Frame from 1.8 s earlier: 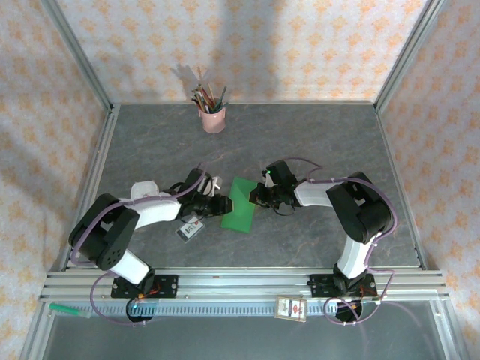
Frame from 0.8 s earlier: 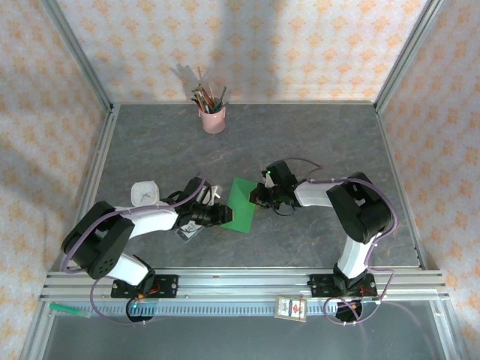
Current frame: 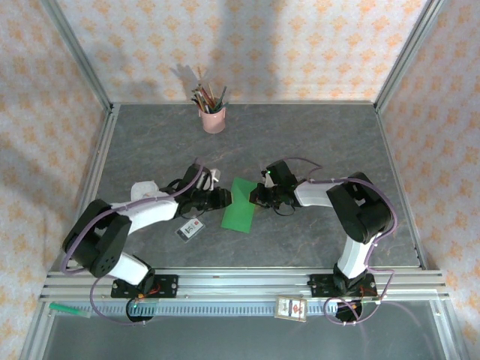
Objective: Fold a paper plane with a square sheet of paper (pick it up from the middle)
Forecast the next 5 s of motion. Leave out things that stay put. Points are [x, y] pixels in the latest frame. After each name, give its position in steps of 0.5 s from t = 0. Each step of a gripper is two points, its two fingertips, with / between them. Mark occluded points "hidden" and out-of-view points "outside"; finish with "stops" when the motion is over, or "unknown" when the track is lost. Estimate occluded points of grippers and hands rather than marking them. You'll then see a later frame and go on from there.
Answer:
robot's left gripper: [226, 201]/[232, 200] [239, 184]/[244, 183] [237, 181]/[242, 179] [238, 179]/[243, 177] [228, 177]/[234, 175] [235, 195]/[239, 194] [234, 198]/[237, 197] stops
robot's right gripper: [252, 201]/[253, 202] [252, 201]/[253, 202] [252, 201]/[253, 202] [252, 201]/[253, 202] [252, 201]/[253, 202] [251, 198]/[252, 199] [252, 197]/[253, 197] [251, 196]/[254, 196] [257, 194]/[263, 195] [258, 216]/[266, 217] [252, 214]/[259, 214]

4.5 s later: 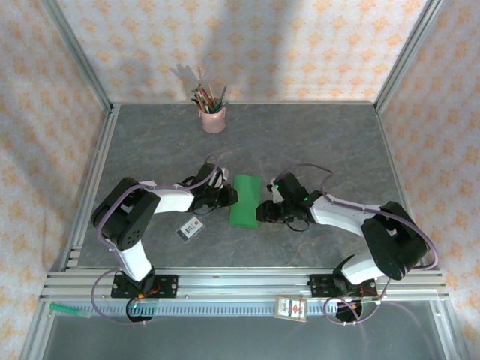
robot's left gripper: [233, 199]/[237, 198] [234, 199]/[237, 198] [235, 197]/[238, 196] [239, 206]/[239, 205] [237, 210]/[237, 210] stops
robot's right gripper: [258, 216]/[266, 217] [252, 214]/[259, 214] [247, 192]/[249, 193] [248, 193]/[249, 193] [248, 193]/[249, 193] [235, 186]/[237, 187] [231, 192]/[233, 192] [231, 191]/[232, 191] [231, 186]/[232, 187] [230, 180]/[231, 180] [244, 159]/[245, 159]

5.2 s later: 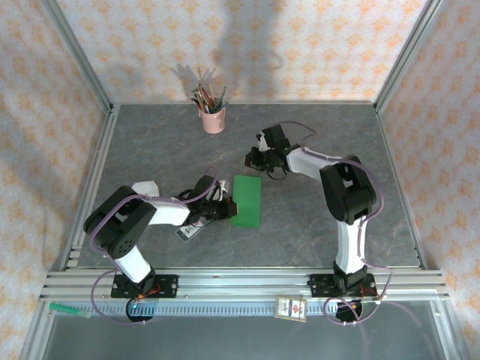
robot's left gripper: [236, 211]/[236, 211] [235, 211]/[236, 211] [234, 210]/[236, 210] [236, 196]/[236, 196] [234, 206]/[234, 206] [232, 218]/[233, 218] [232, 231]/[232, 231] [239, 206]/[239, 206] stops
robot's right gripper: [245, 164]/[247, 164] [235, 182]/[236, 182] [236, 186]/[237, 186] [236, 186]/[237, 186] [237, 185]/[237, 185] [237, 185]/[237, 185] [237, 185]/[237, 186] [240, 186]/[242, 186] [258, 207]/[264, 208] [257, 221]/[264, 223] [256, 220]/[262, 222]

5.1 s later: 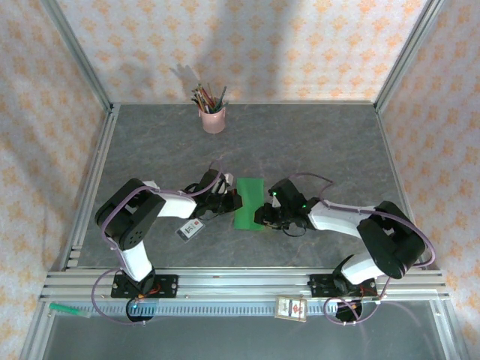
robot's left gripper: [242, 204]/[242, 203] [242, 204]/[242, 203] [242, 204]/[242, 203] [241, 203]/[243, 203] [240, 203]/[247, 204] [242, 221]/[255, 231] [249, 217]/[259, 227] [256, 221]/[256, 222] stops
robot's right gripper: [255, 220]/[261, 222] [255, 217]/[259, 219] [259, 215]/[261, 216] [259, 211]/[259, 211] [258, 211]/[258, 211] [256, 211]/[256, 211] [256, 211]/[256, 211] [257, 211]/[257, 211] [260, 203]/[265, 208] [258, 191]/[261, 194] [257, 195]/[259, 197]

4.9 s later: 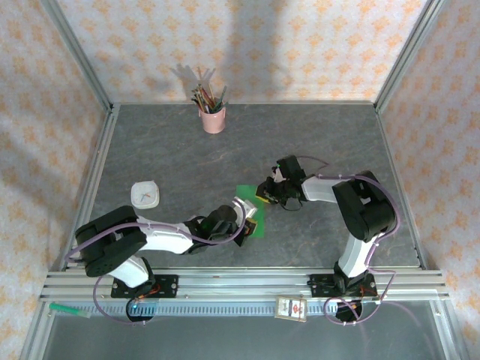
robot's left gripper: [256, 223]/[256, 223] [251, 218]/[251, 218] [246, 211]/[247, 212] [246, 211]/[247, 212] [245, 214]/[245, 215] [243, 213]/[244, 213] stops

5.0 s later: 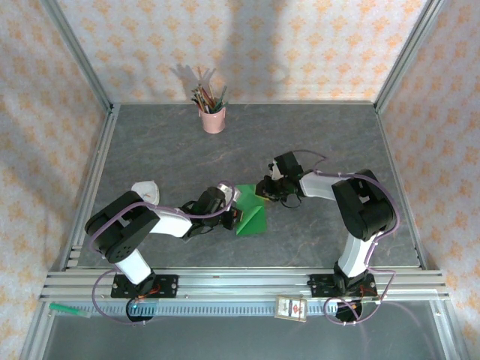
robot's right gripper: [256, 194]/[260, 195] [256, 190]/[259, 191] [250, 208]/[252, 209] [244, 223]/[245, 224] [239, 227]/[240, 227] [238, 229]/[239, 229] [238, 230]/[238, 230] [239, 230]/[239, 230] [241, 232]/[241, 232] [240, 230]/[240, 230] [237, 229]/[237, 229]

